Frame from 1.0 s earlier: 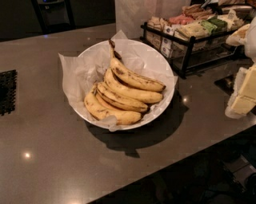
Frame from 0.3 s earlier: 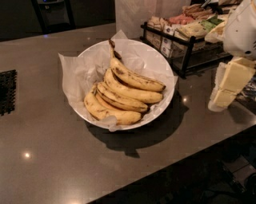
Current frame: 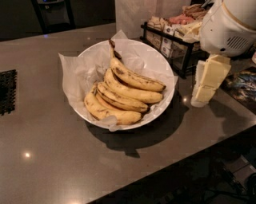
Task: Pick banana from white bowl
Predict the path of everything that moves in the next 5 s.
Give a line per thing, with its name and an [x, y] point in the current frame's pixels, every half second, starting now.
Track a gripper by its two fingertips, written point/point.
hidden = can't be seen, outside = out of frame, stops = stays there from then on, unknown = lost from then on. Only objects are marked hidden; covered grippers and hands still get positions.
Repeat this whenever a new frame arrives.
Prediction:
robot gripper: [197, 104]/[185, 39] [177, 101]/[163, 42] [163, 100]/[150, 49] [158, 101]/[147, 57] [157, 99]/[148, 62] [154, 93]/[148, 73] [153, 91]/[148, 75] [154, 92]/[148, 73] [154, 94]/[148, 71] [153, 92]/[148, 73] [152, 91]/[148, 74]

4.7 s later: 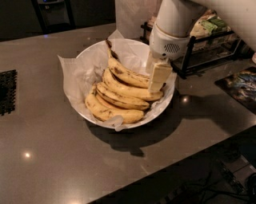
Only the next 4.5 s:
spotted yellow banana: [131, 74] [131, 74] [130, 74] [129, 74] [127, 72] [122, 69] [118, 70] [123, 66] [129, 63] [130, 67]
robot gripper: [152, 92]/[148, 73] [152, 91]/[148, 74] [152, 91]/[149, 75] [152, 89]/[149, 76] [151, 83]/[147, 71] [146, 76]/[142, 62] [137, 67]/[132, 52] [139, 64]/[135, 45] [141, 62]/[138, 39] [142, 64]/[138, 41]

